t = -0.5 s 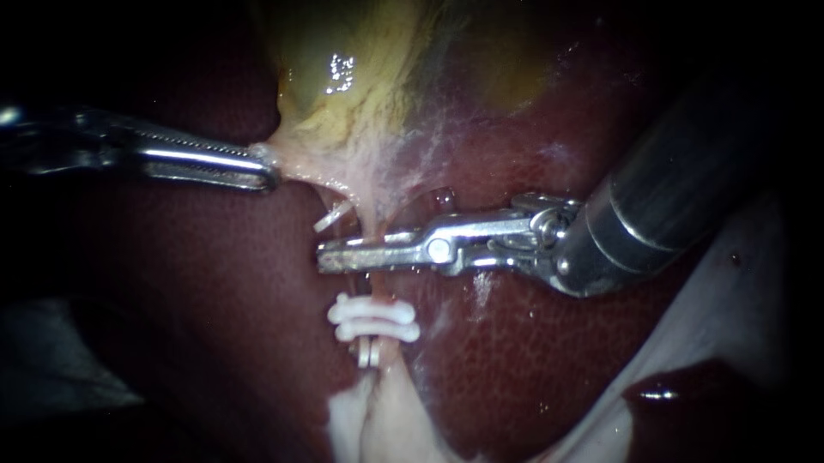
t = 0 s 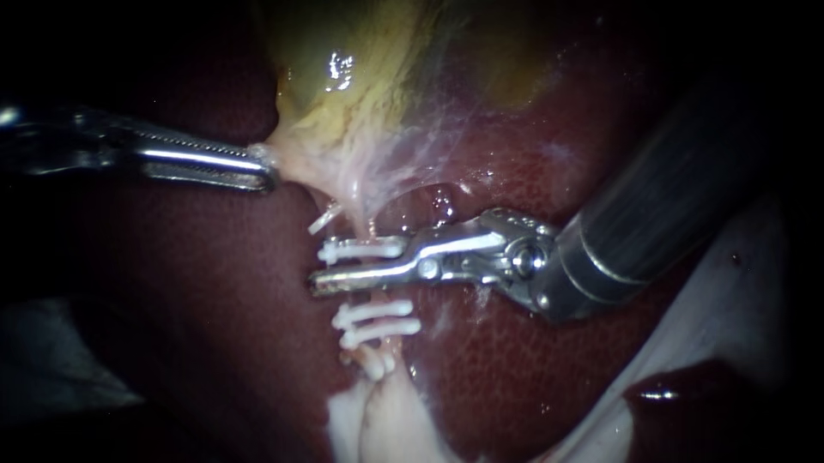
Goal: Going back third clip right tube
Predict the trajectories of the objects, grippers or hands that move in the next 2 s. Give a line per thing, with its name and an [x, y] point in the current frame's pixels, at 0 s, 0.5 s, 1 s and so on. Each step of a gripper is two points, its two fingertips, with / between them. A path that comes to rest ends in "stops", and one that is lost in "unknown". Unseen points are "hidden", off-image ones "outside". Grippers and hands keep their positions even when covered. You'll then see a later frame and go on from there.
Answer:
white surgical clip: [362, 250] [364, 240] [364, 239] [377, 242] [393, 244]
left gripper: [269, 154]/[270, 179] [265, 154]/[266, 180] [265, 154]/[268, 180] [287, 159]/[288, 184] [313, 163]/[312, 188]
right gripper: [326, 248]/[313, 283] [372, 233]/[360, 295] [505, 220]/[506, 305] [516, 216]/[518, 301] [516, 219]/[519, 302]

